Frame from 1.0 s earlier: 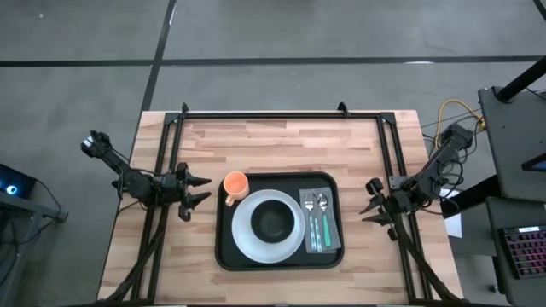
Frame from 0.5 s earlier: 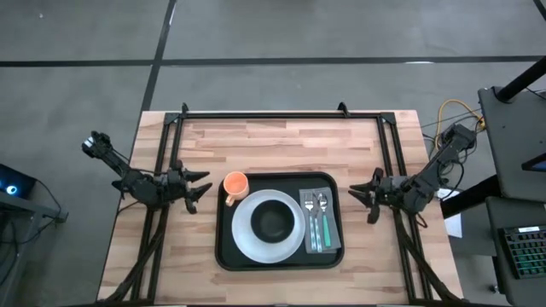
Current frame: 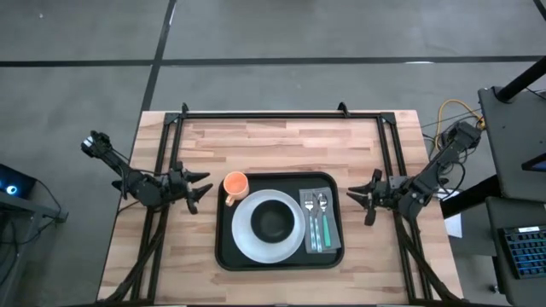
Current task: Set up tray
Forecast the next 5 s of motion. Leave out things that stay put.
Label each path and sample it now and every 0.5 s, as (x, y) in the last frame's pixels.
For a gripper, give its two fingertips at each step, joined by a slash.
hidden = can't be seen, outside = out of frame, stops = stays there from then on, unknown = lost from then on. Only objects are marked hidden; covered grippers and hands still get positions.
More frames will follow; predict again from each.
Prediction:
robot's left gripper: (209, 175)/(213, 184) (210, 175)/(213, 184) (210, 176)/(213, 185) (210, 176)/(213, 185) (204, 175)/(205, 186) (200, 176)/(200, 187) (201, 177)/(200, 188) (203, 178)/(202, 190) (208, 184)/(208, 195) (212, 188)/(212, 200) (215, 192)/(215, 204)

